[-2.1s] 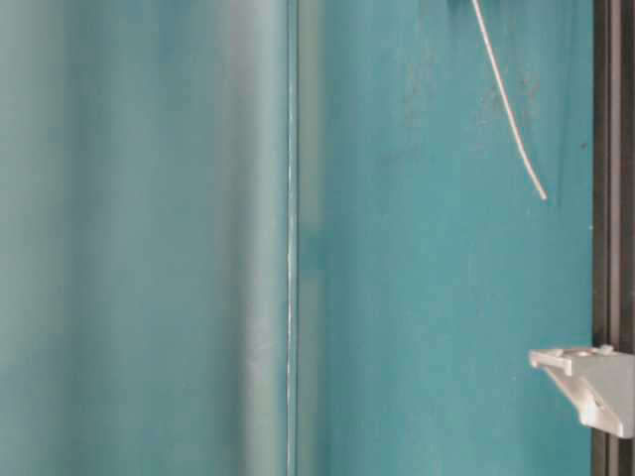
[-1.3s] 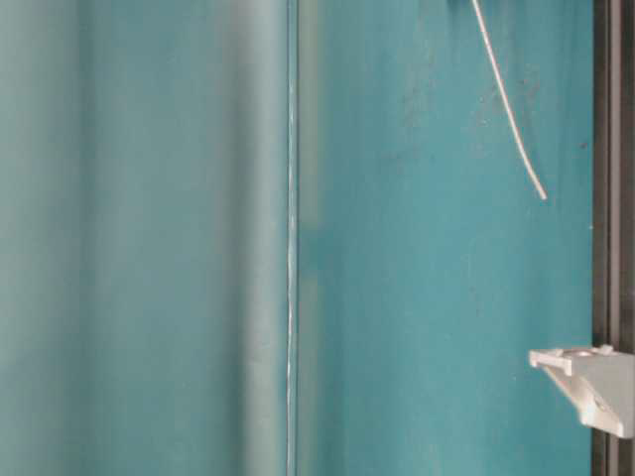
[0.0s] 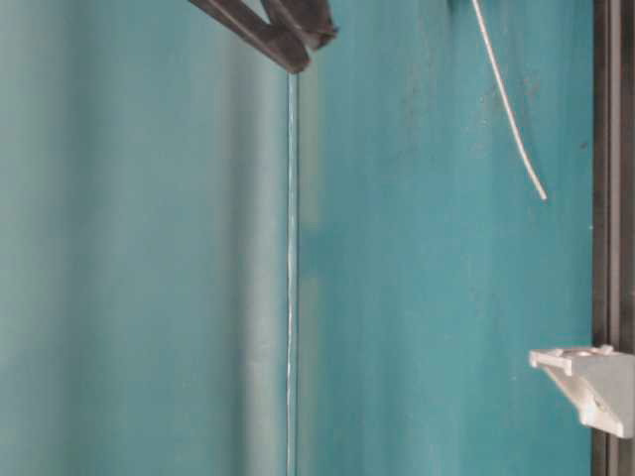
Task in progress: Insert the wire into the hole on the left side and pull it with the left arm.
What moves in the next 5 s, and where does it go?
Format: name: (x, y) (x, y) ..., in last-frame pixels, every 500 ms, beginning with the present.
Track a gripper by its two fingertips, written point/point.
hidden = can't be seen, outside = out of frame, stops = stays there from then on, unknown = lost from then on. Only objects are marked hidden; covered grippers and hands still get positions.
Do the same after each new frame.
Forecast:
white wire: (505, 101) (505, 101) (505, 101) (505, 101) (505, 101) (504, 113) (499, 140) (469, 146) (360, 141) (311, 115) (261, 90)
right gripper: (300, 69)/(325, 43) (365, 87)/(398, 66) (414, 104)/(454, 83) (442, 115)/(485, 96) (460, 107)/(505, 89) (475, 104)/(508, 90) (488, 106)/(496, 101) (458, 106)/(467, 101) (350, 92)/(358, 86) (305, 62)/(313, 57) (261, 31)/(269, 27)

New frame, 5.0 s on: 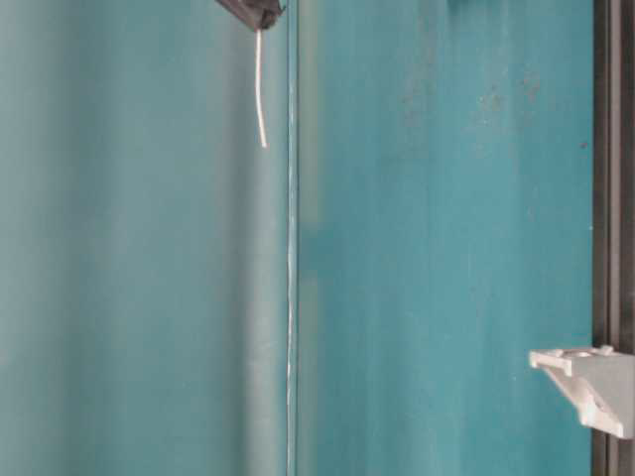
white wire: (258, 88) (320, 99) (383, 109) (484, 160) (549, 190) (585, 193) (583, 212) (578, 229) (579, 236) (579, 249) (579, 251)
right gripper: (258, 30)/(266, 26) (321, 34)/(330, 30) (385, 38)/(394, 34) (485, 86)/(494, 82) (551, 118)/(561, 114) (587, 122)/(598, 118) (588, 142)/(599, 138) (585, 157)/(597, 154) (586, 164)/(598, 160) (588, 176)/(600, 172) (588, 178)/(600, 175)
left gripper: outside outside outside outside outside outside outside outside (484, 454)/(499, 460) (505, 454)/(521, 461) (502, 448)/(518, 455)

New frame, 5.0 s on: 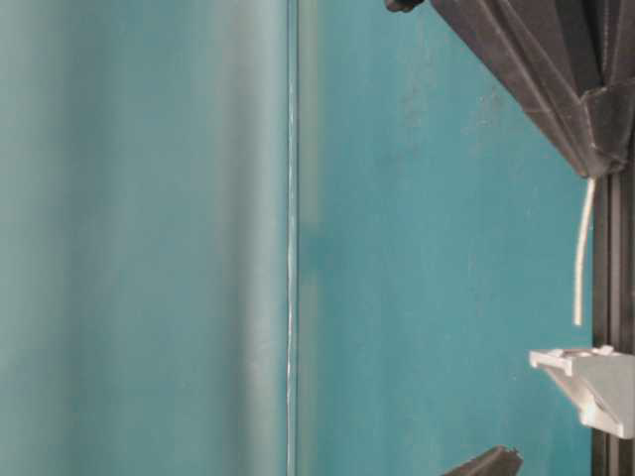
white wire: (579, 251) (593, 262) (592, 274) (591, 283) (588, 297) (584, 325) (580, 353) (575, 383) (573, 408) (573, 418) (575, 414)
right gripper: (588, 178)/(600, 175) (600, 189)/(612, 185) (600, 201)/(612, 197) (599, 212)/(611, 208) (598, 227)/(610, 223) (599, 258)/(611, 254) (601, 289)/(613, 286) (599, 318)/(611, 315) (591, 344)/(602, 342) (589, 354)/(600, 353) (589, 353)/(602, 353)
left gripper: (502, 448)/(518, 455) (501, 447)/(518, 454) (501, 447)/(518, 454) (501, 447)/(518, 454) (501, 446)/(518, 453) (503, 439)/(520, 446) (505, 432)/(522, 439) (507, 426)/(524, 433) (514, 426)/(532, 435) (536, 422)/(553, 431) (553, 428)/(569, 435)

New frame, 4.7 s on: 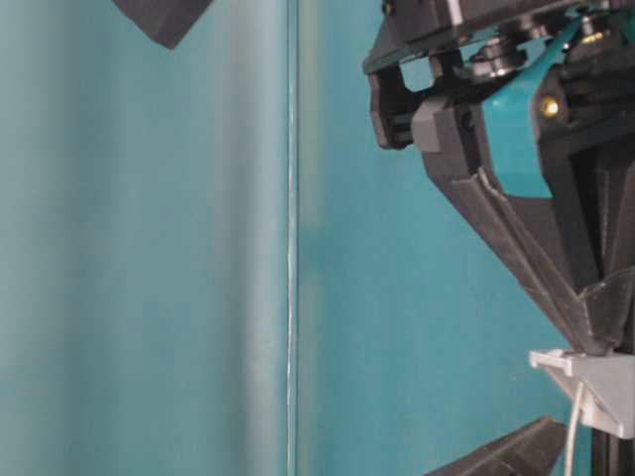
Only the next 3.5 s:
white wire: (573, 418) (576, 410) (578, 402) (584, 387) (587, 375) (588, 377) (582, 380) (573, 385)
right gripper: (589, 354)/(600, 353) (588, 353)/(603, 353) (588, 352)/(607, 352) (577, 326)/(626, 341) (564, 298)/(633, 328) stops
left gripper: (548, 419)/(565, 428) (557, 433)/(571, 439) (566, 446)/(578, 450) outside outside outside outside outside

